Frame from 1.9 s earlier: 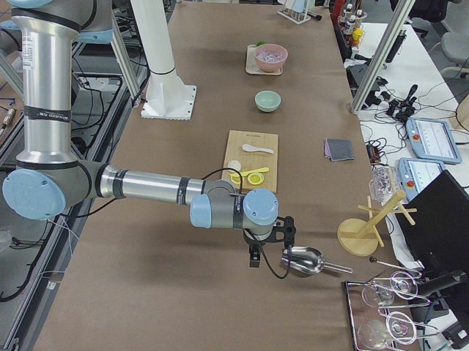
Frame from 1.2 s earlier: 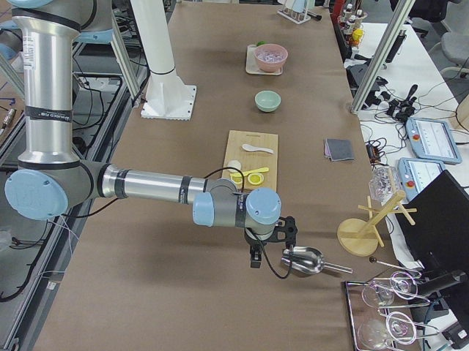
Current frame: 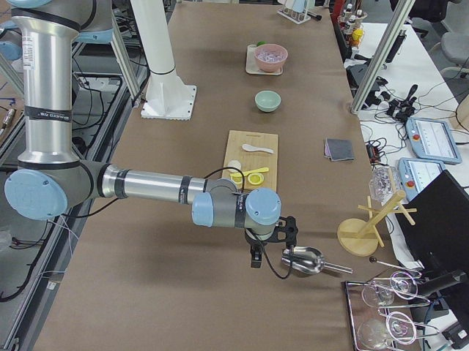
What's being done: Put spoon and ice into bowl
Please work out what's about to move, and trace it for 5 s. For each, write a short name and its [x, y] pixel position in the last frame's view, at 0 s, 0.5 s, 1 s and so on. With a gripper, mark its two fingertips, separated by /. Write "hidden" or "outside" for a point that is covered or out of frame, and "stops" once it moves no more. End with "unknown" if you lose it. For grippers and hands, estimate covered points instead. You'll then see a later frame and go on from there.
robot's left gripper: outside/[257, 2] outside/[257, 2] outside/[260, 1] outside [274, 1]/[275, 5] [277, 16]/[279, 21] [278, 26]/[279, 32] [278, 33]/[279, 39] [277, 35]/[277, 42] stops
robot's right gripper: [256, 233]/[255, 259] [256, 234]/[255, 260] [257, 232]/[256, 258] [264, 223]/[264, 249] [267, 192]/[269, 216] [268, 161]/[268, 182] [268, 147]/[266, 164] [264, 143]/[264, 160] [262, 145]/[263, 158] [262, 146]/[263, 157] [263, 149]/[263, 152]

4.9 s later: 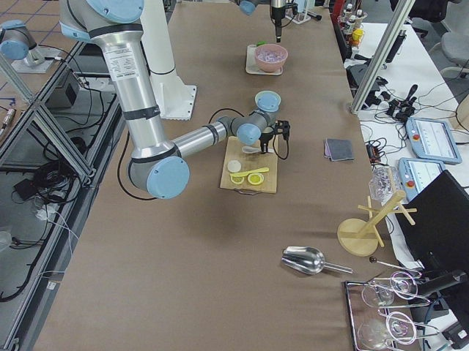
white spoon: [257, 150] [264, 133] [272, 117] [276, 106] [278, 103] [274, 104] stops
robot's left gripper: [276, 36]/[277, 43] [277, 37]/[278, 44] [276, 41]/[276, 48] [273, 44]/[273, 52] [271, 47]/[270, 55] [268, 51]/[267, 58] [267, 54]/[266, 60] [267, 55]/[266, 60] [267, 56]/[266, 60] [267, 57]/[266, 59] [269, 54]/[268, 57]
robot's right gripper: [263, 150]/[263, 152] [266, 141]/[266, 144] [275, 117]/[274, 120] [280, 105]/[278, 107] [281, 103]/[280, 105] [282, 102]/[279, 107] [286, 101]/[278, 115] [288, 118]/[282, 133] [292, 137]/[287, 155] [292, 155]/[289, 176] [285, 182]/[285, 205]

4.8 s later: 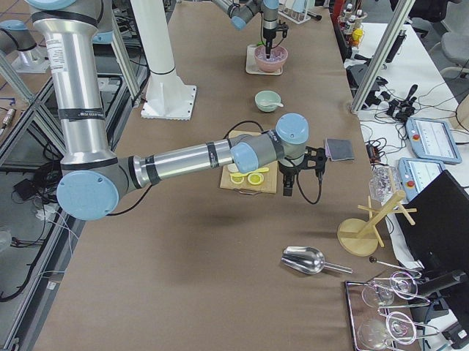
clear ice cube: [268, 59] [271, 57] [274, 58] [270, 79] [267, 96] [267, 99] [266, 101] stops
robot's left gripper: [268, 56]/[267, 58] [272, 54]/[271, 56] [273, 63]/[272, 65] [270, 85]/[269, 88] [269, 87]/[268, 93] [284, 42]/[281, 50] [282, 6]/[277, 13] outside/[264, 5] outside/[263, 0] outside/[261, 3] outside/[260, 3]
robot's right gripper: [289, 171]/[287, 194] [280, 194]/[281, 219] [276, 204]/[278, 229] [276, 206]/[278, 230] [276, 205]/[277, 230] [278, 204]/[280, 229] [282, 208]/[286, 232] [284, 209]/[289, 234] [285, 209]/[290, 234] [285, 209]/[290, 234] [287, 206]/[293, 231]

